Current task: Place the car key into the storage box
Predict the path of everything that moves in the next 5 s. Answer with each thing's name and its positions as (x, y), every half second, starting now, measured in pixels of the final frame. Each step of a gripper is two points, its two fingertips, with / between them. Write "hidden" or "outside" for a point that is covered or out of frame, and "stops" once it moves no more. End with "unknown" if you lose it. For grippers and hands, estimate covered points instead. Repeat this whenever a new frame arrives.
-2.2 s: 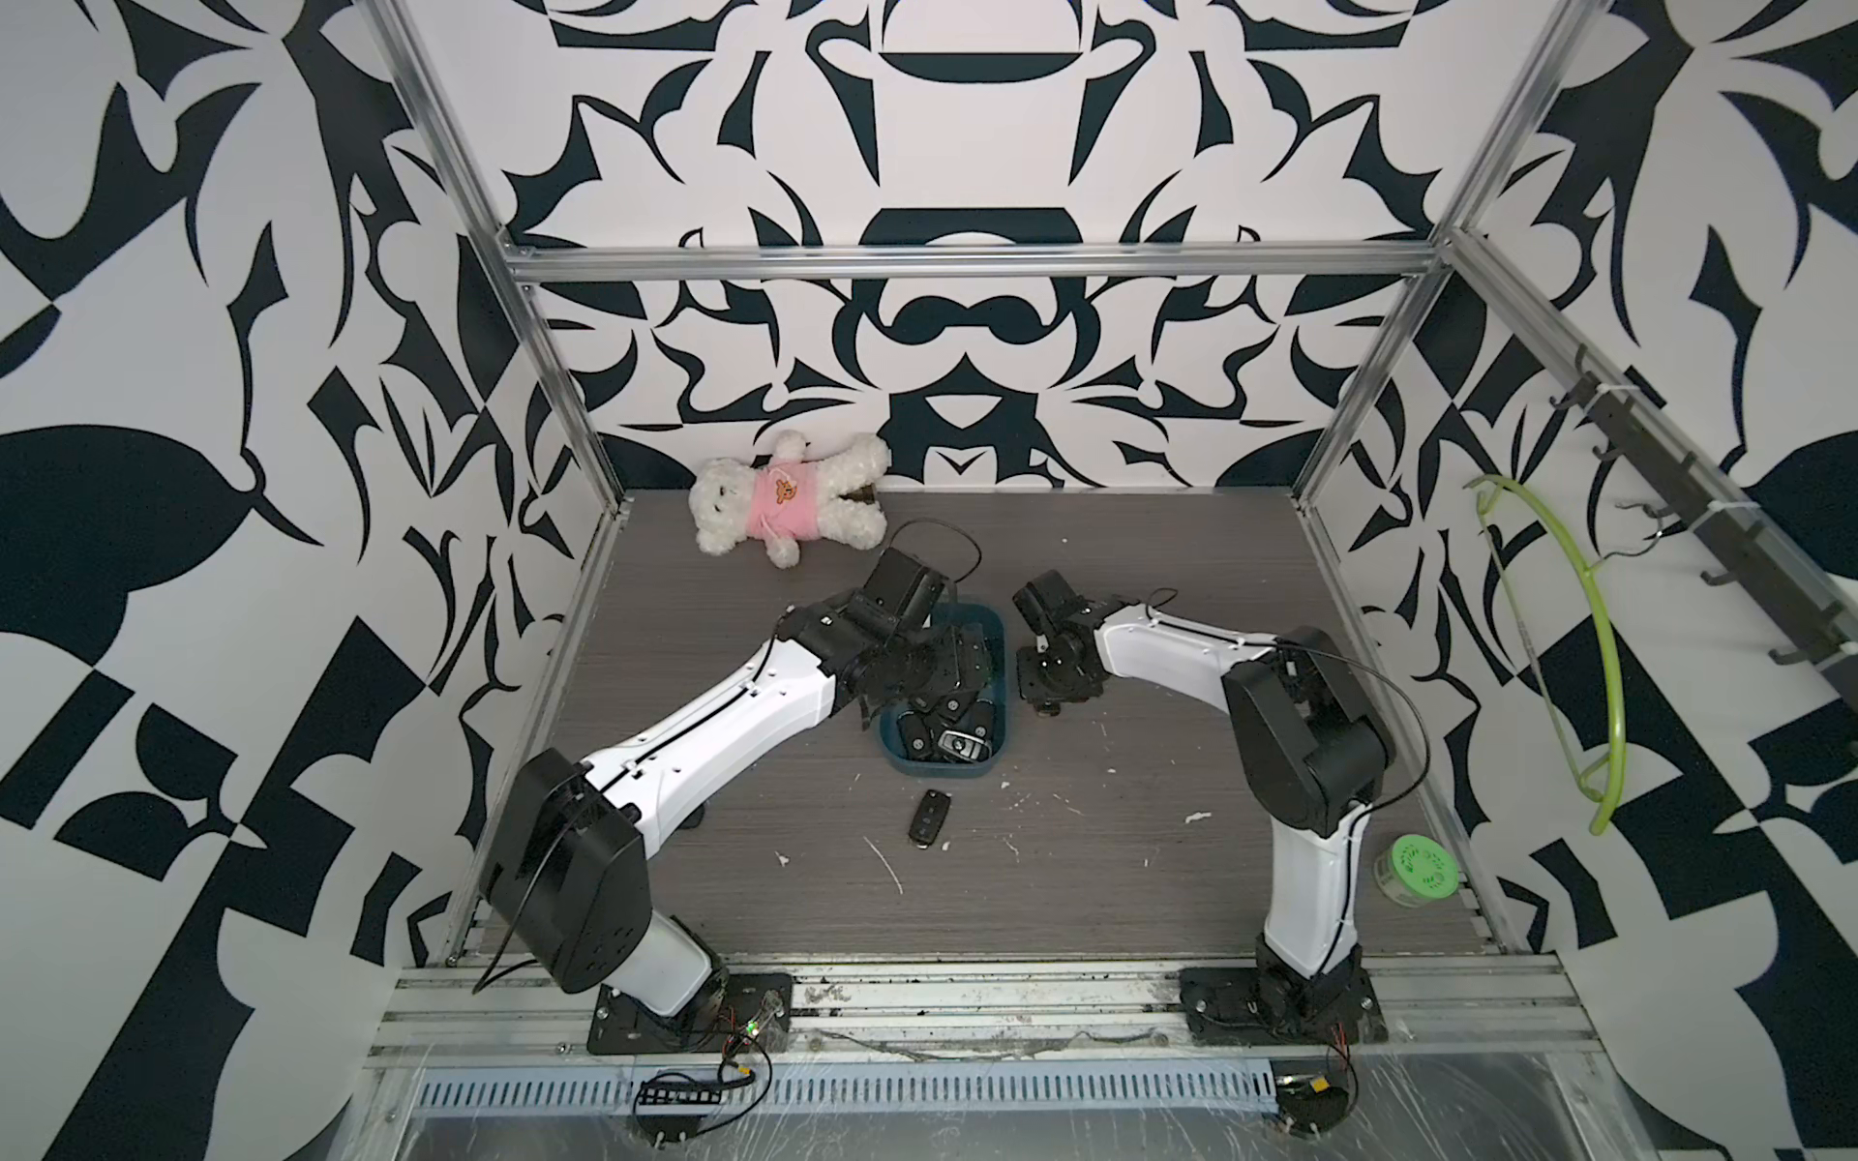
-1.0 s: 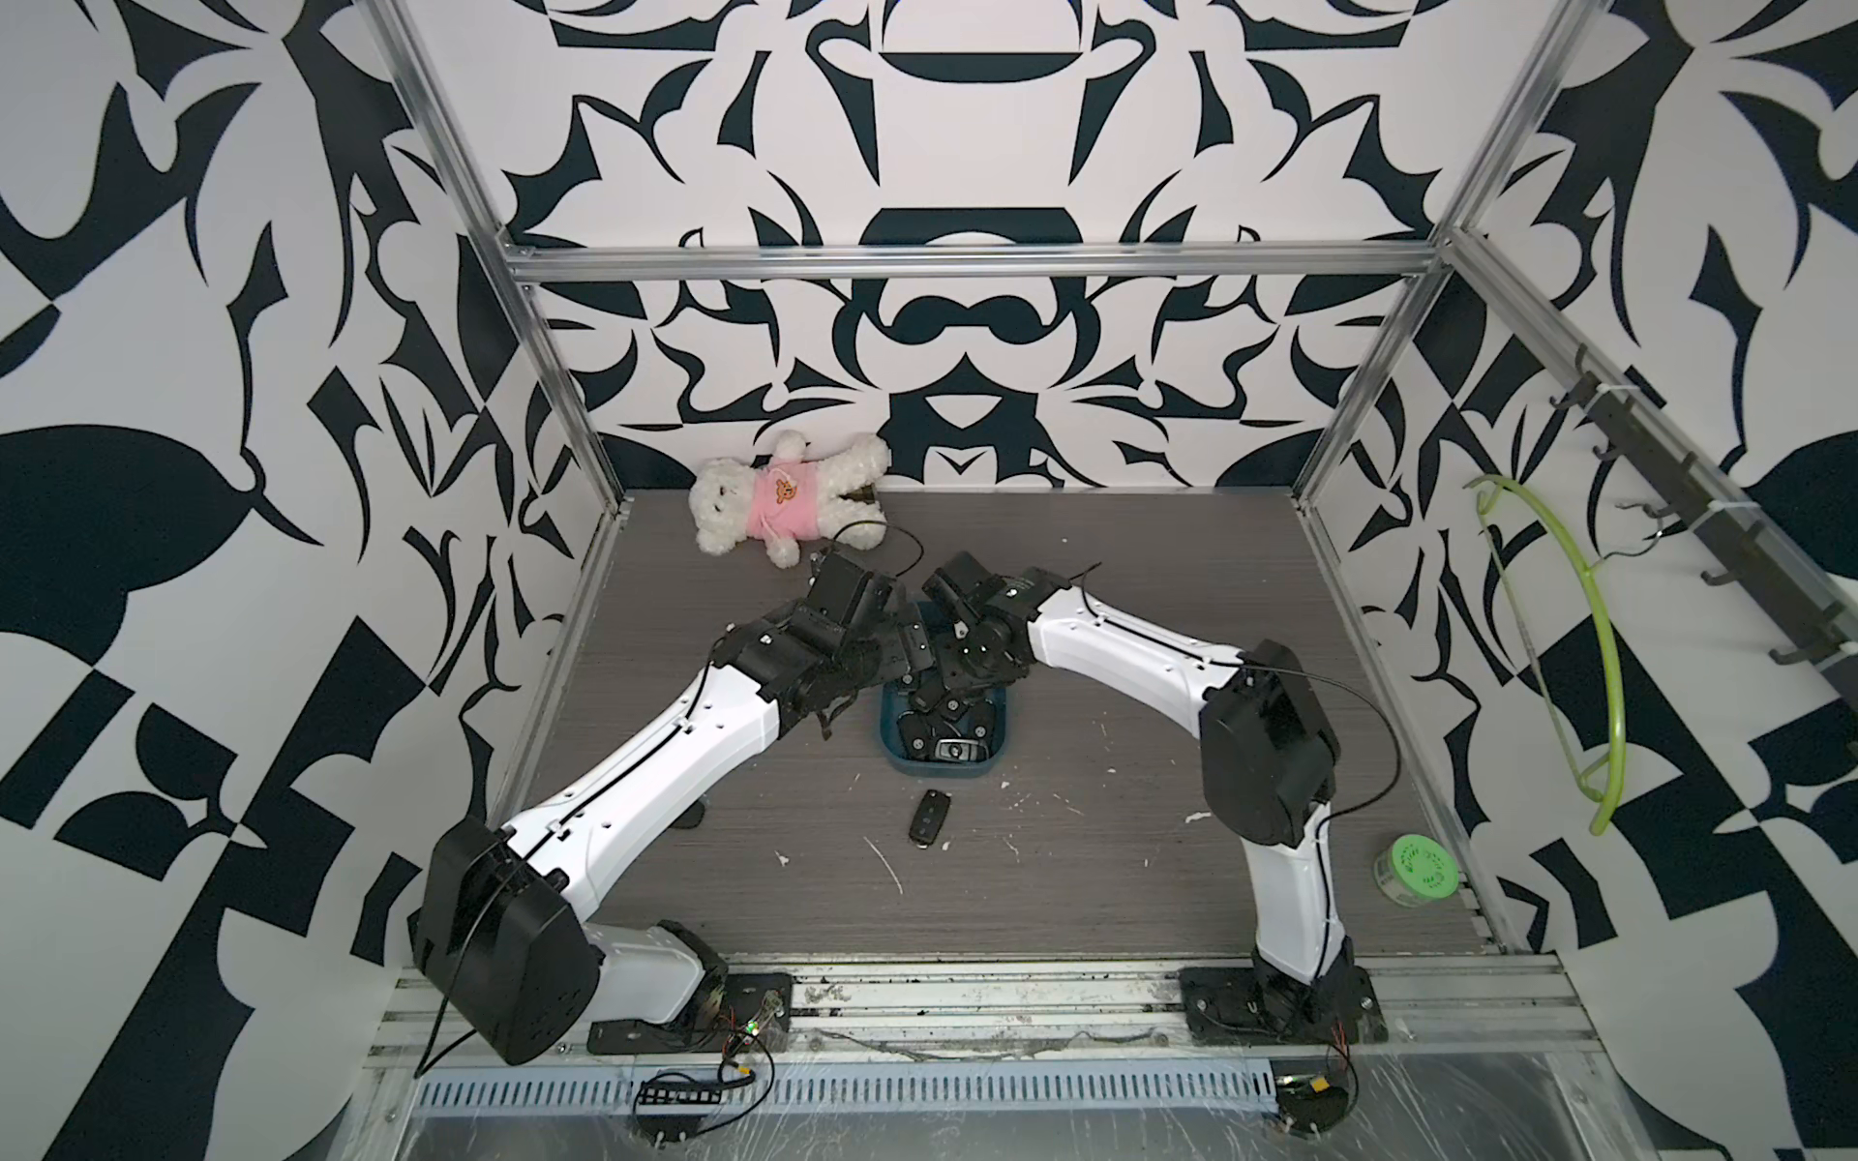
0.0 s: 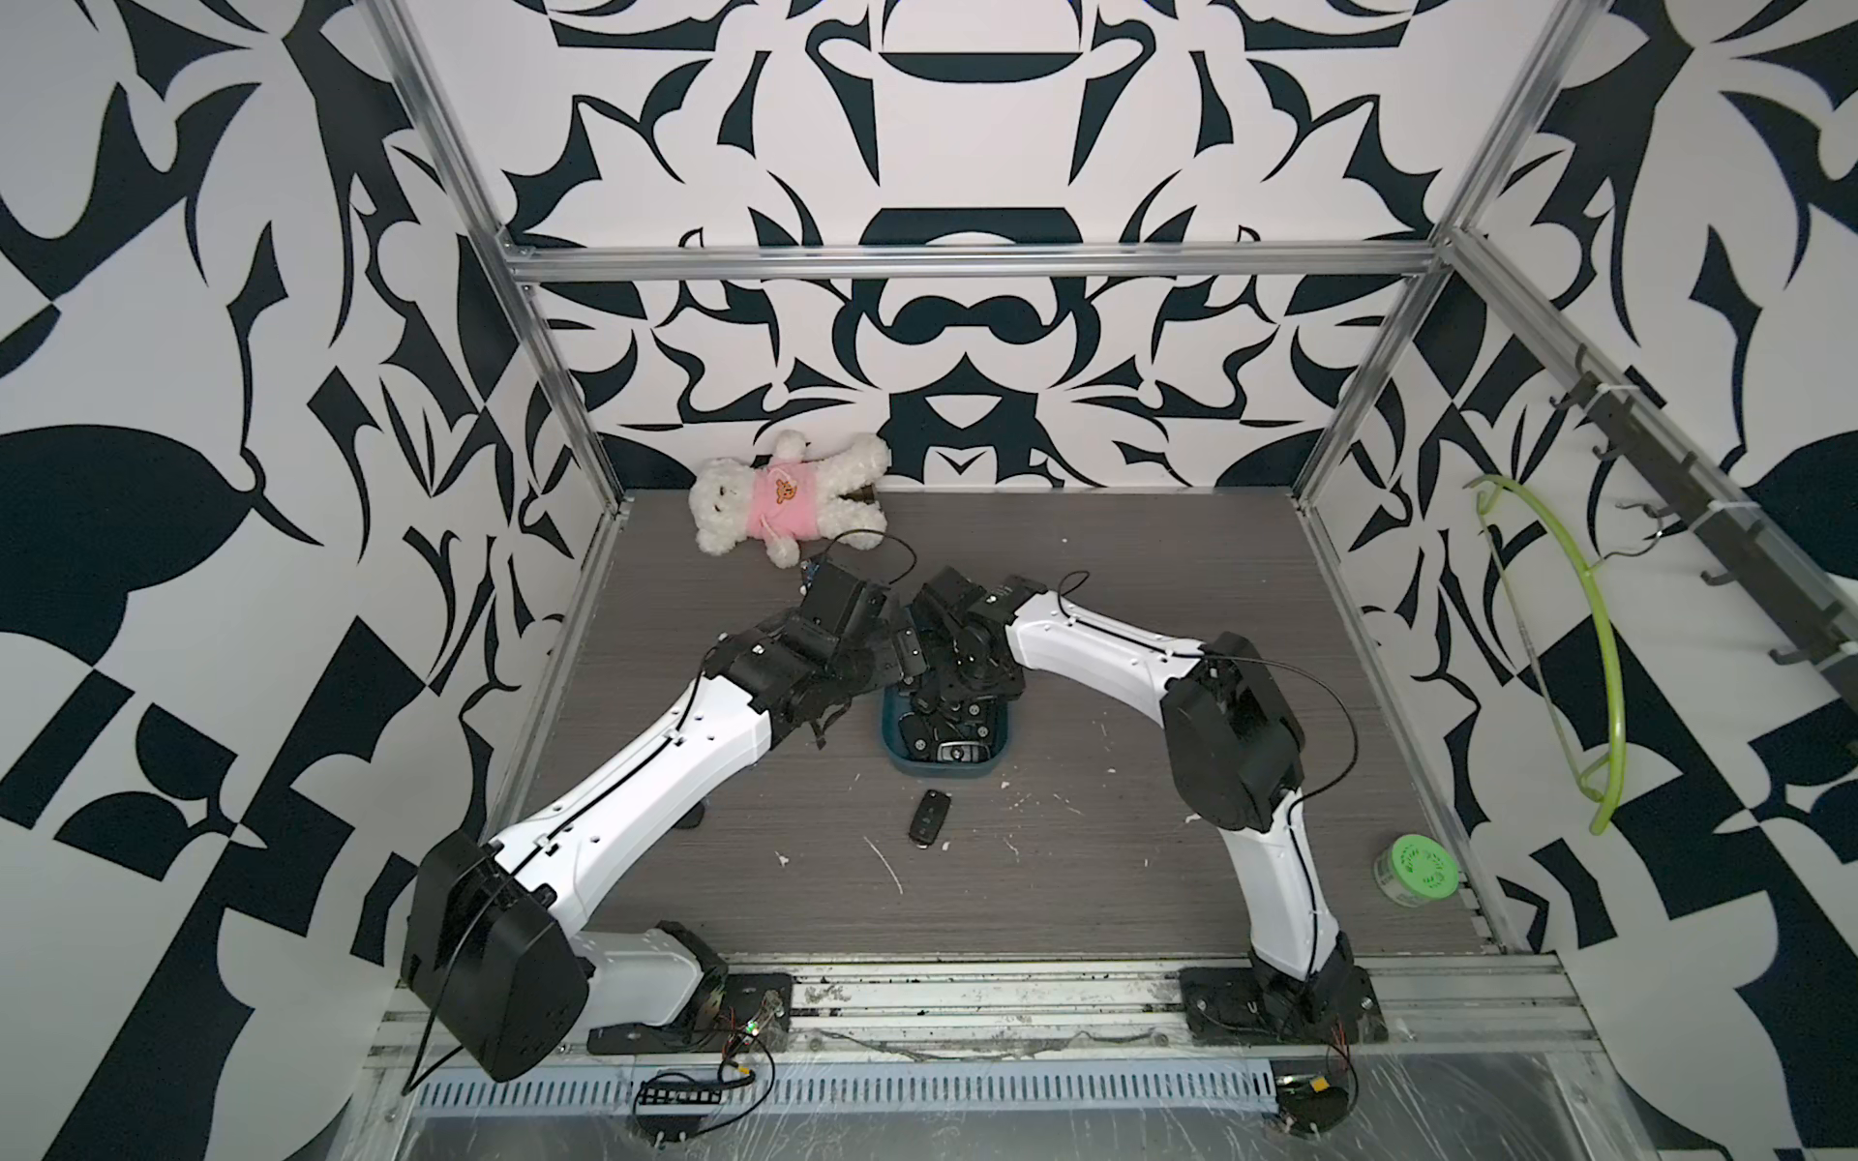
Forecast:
black car key: (682, 813) (682, 813) (682, 813) (682, 813) (682, 813) (683, 812) (697, 784) (783, 711) (889, 688) (933, 698) (935, 702)
robot's left gripper: (843, 668)/(915, 641) (788, 685)/(857, 647) (698, 749)/(754, 689) (652, 813)/(693, 749) (646, 833)/(681, 781) (658, 816)/(677, 790) (664, 804)/(684, 777) (755, 682)/(781, 664) (883, 659)/(912, 651) (899, 694)/(928, 691) (894, 696)/(944, 693)
robot's right gripper: (951, 694)/(990, 691) (915, 655)/(981, 649) (886, 668)/(953, 654) (853, 679)/(915, 660) (851, 681)/(913, 662) (852, 682)/(914, 664) (859, 687)/(922, 672) (923, 677)/(990, 671) (993, 668)/(1065, 672) stops

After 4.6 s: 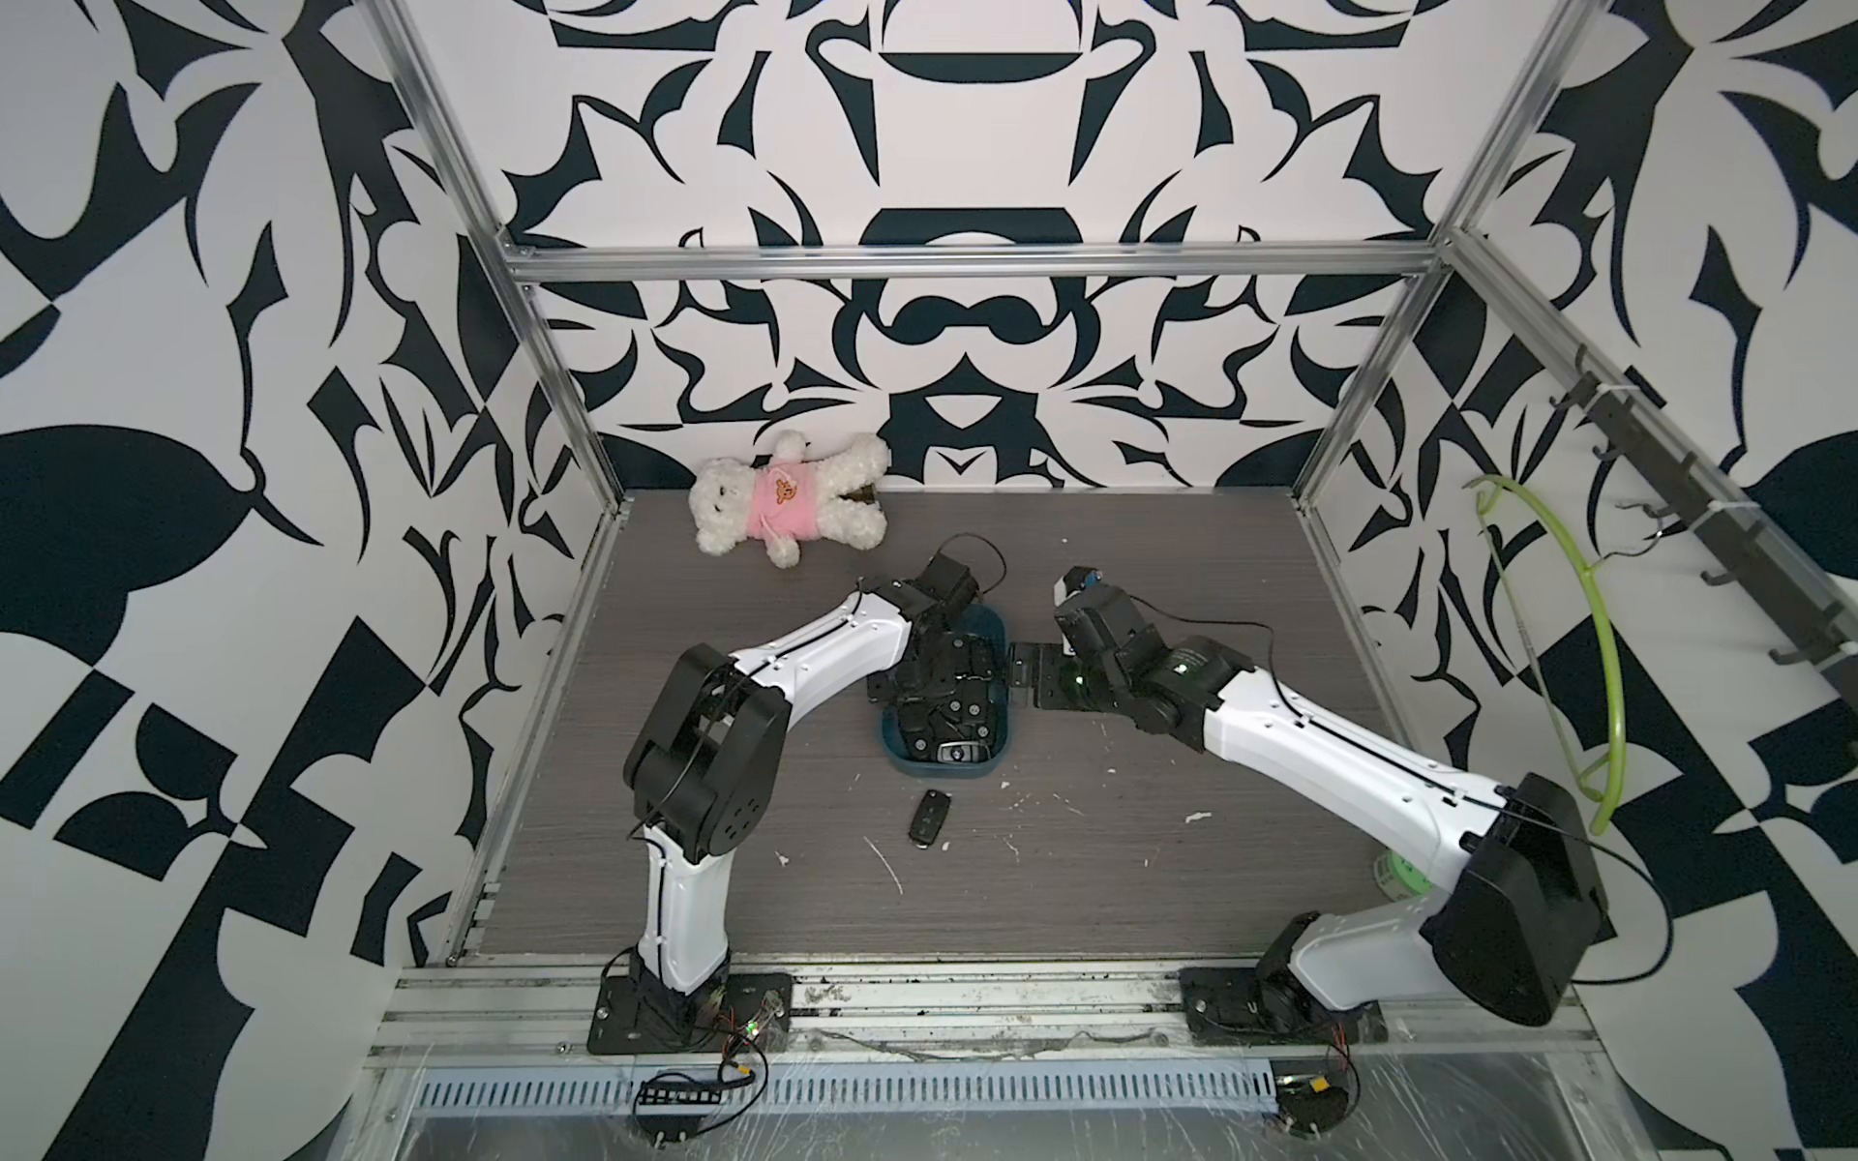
black car key: (929, 816) (929, 816) (929, 816) (929, 816) (929, 816) (929, 816) (926, 821) hidden (949, 670) stops
robot's left gripper: (898, 698)/(930, 695) (893, 696)/(948, 693) (877, 713)/(953, 703) (892, 790)/(960, 791) (909, 811)/(959, 814) (922, 811)/(949, 813) (917, 815)/(945, 817) (926, 716)/(954, 715) (935, 661)/(961, 659) (943, 652)/(967, 652) (938, 664)/(976, 663)
robot's right gripper: (1002, 672)/(1074, 677) (999, 676)/(1070, 681) (999, 707)/(1066, 706) (1029, 722)/(1092, 718) (1054, 731)/(1119, 731) (1060, 735)/(1126, 735) (1051, 735)/(1118, 736) (1036, 727)/(1104, 728) (1029, 706)/(1097, 707) (1025, 692)/(1095, 694) (1025, 686)/(1095, 686)

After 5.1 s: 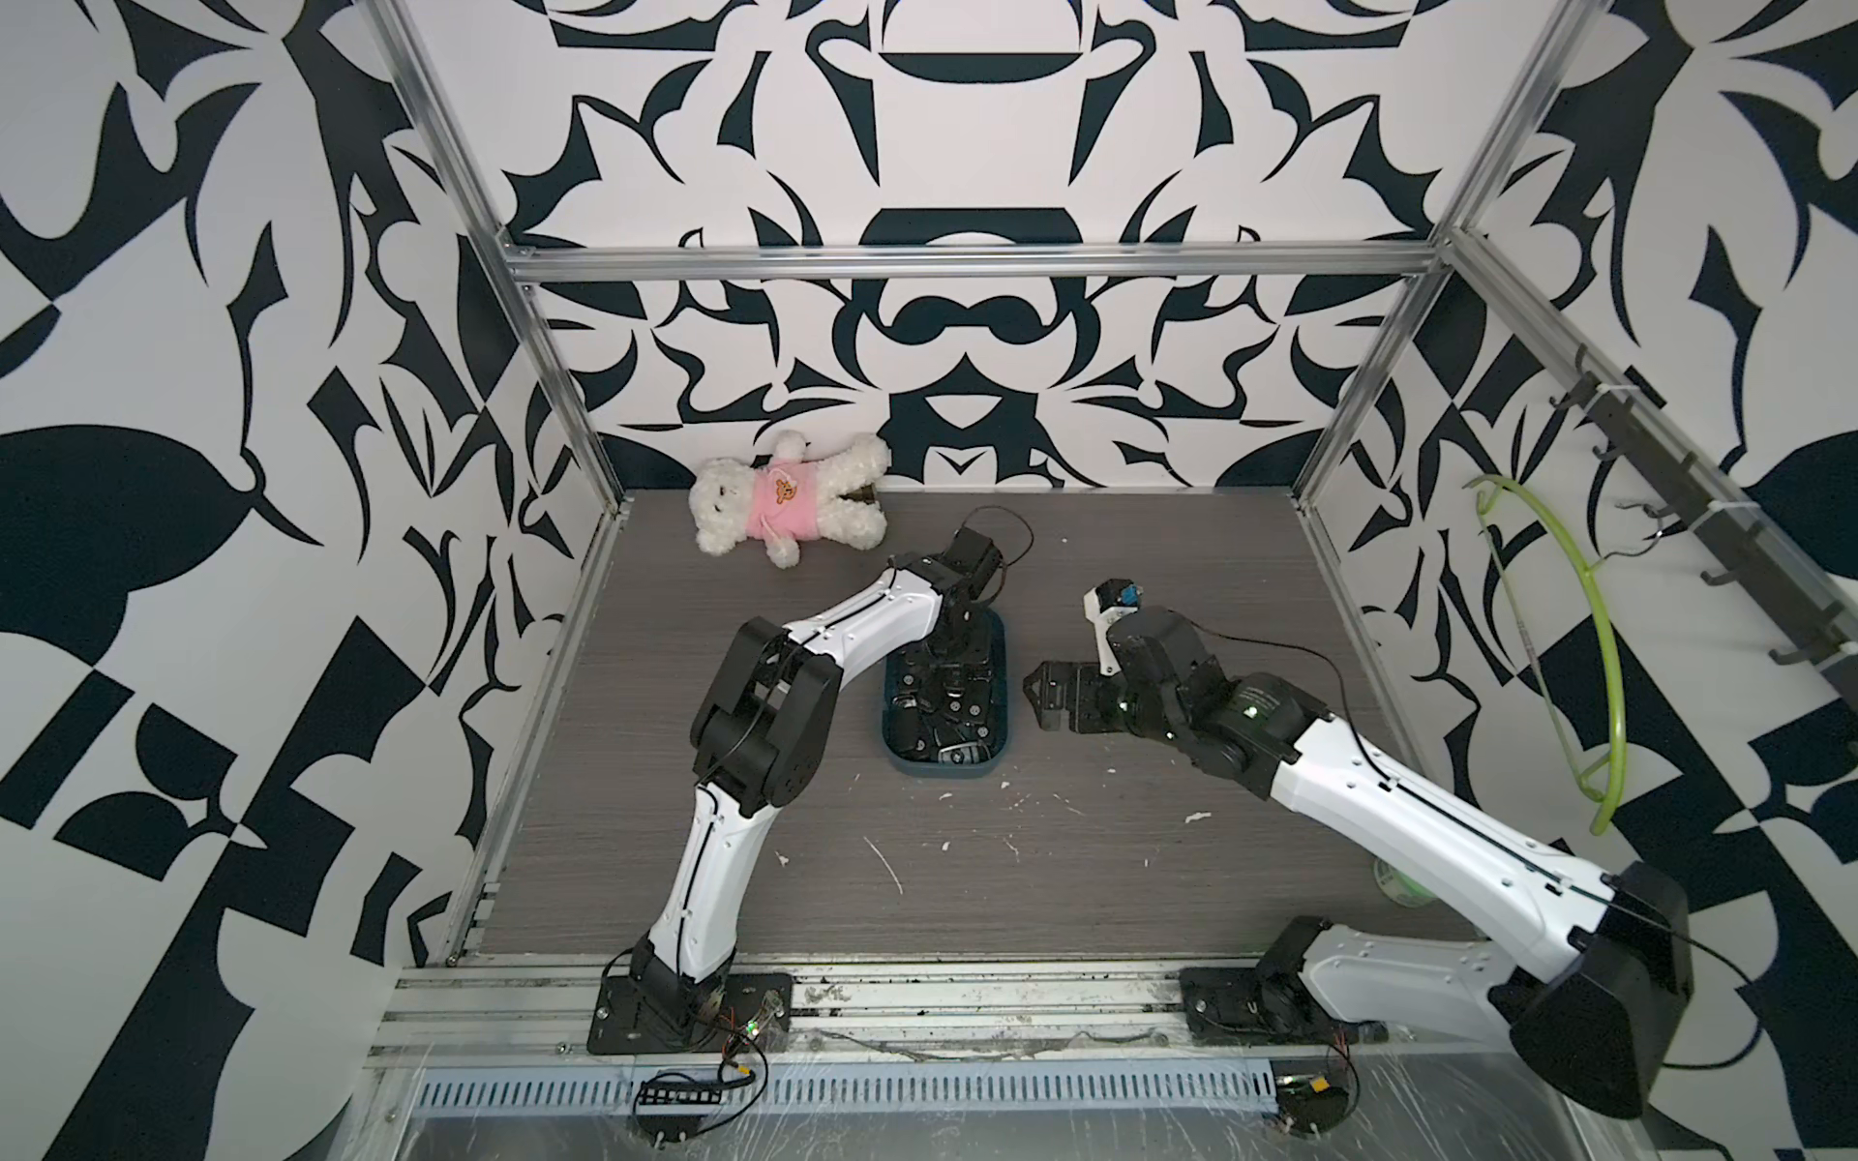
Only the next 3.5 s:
robot's left gripper: (937, 663)/(978, 662) (863, 608)/(936, 595) (763, 666)/(839, 642) (669, 713)/(745, 673) (642, 683)/(717, 660) (653, 677)/(725, 657) (689, 668)/(759, 659) (692, 659)/(762, 651)
robot's right gripper: (1026, 684)/(1097, 685) (1064, 651)/(1141, 650) (1064, 658)/(1141, 651) (1102, 674)/(1179, 678) (1156, 655)/(1236, 667) (1199, 658)/(1275, 670) (1193, 679)/(1265, 690) (1185, 668)/(1258, 676)

